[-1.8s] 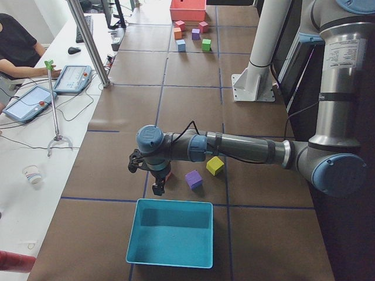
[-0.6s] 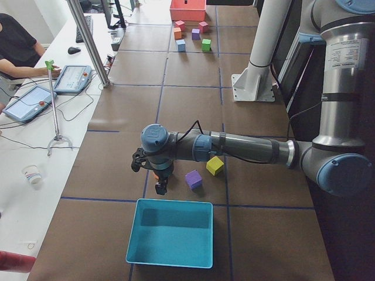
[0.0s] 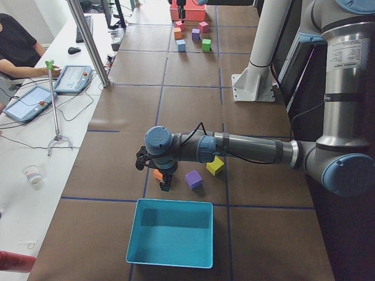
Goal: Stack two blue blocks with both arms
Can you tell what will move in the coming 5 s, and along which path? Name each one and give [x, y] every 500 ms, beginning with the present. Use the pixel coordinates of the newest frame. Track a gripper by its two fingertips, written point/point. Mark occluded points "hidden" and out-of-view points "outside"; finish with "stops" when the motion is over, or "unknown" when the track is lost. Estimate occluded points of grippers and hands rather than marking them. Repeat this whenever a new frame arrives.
light blue block: [181, 46] [181, 46] [181, 46] [180, 47] [178, 49] [176, 54] [177, 69] [179, 77] [180, 82] stops
robot's left gripper: [170, 187]/[174, 167] [170, 185]/[175, 165] [170, 182]/[175, 162] [170, 181]/[175, 161] stops
robot's right gripper: [183, 23]/[181, 18] [183, 38]/[181, 32] [185, 44]/[182, 38] [185, 48]/[182, 43] [182, 50]/[181, 46] [178, 57]/[177, 54] [178, 75]/[179, 71] [180, 84]/[182, 80] [182, 86]/[183, 81] stops

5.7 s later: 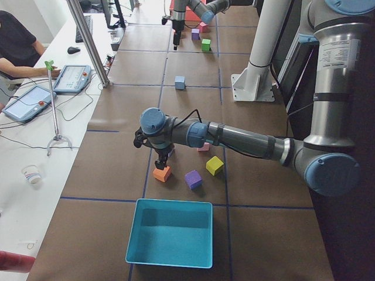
light blue block: [167, 148] [167, 148] [167, 148] [167, 148] [167, 148] [167, 148] [172, 113] [177, 84] [178, 76] stops
robot's left gripper: [166, 165]/[173, 147] [164, 149]/[174, 137] [164, 151]/[172, 139] [164, 153]/[172, 140] [164, 154]/[172, 142] [164, 152]/[169, 143] [165, 117]/[167, 110] [176, 87]/[177, 81] [176, 81]/[177, 76] [179, 80]/[179, 75] [178, 79]/[178, 74]
robot's right gripper: [176, 50]/[178, 45] [177, 37]/[178, 32] [177, 37]/[178, 32] [178, 37]/[178, 32] [178, 38]/[178, 33] [178, 39]/[179, 34] [177, 39]/[178, 33] [179, 32]/[180, 26] [183, 28]/[183, 23] stops

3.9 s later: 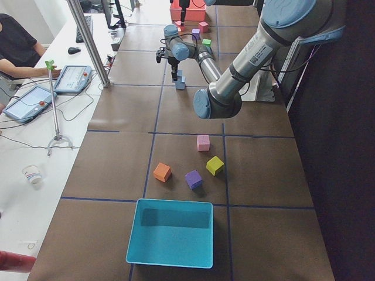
robot's left gripper: [176, 81]/[176, 76] [179, 80]/[179, 75] [178, 78]/[179, 74] [178, 79]/[178, 74] [178, 79]/[178, 75] [178, 79]/[179, 74] [178, 79]/[179, 75] [178, 80]/[179, 75] [178, 82]/[179, 75] [179, 78]/[180, 70] [180, 73]/[181, 63]

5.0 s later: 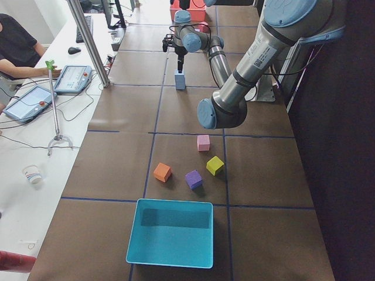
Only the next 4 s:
robot's left gripper: [180, 74]/[181, 63] [173, 97]/[178, 85] [166, 143]/[175, 129] [161, 179]/[170, 160] [163, 189]/[170, 168] [162, 188]/[168, 167] [163, 189]/[169, 168] [164, 193]/[170, 173] [163, 194]/[168, 174]
robot's right gripper: [183, 28]/[184, 23] [181, 17]/[181, 13] [185, 4]/outside [188, 3]/outside [189, 3]/outside stops

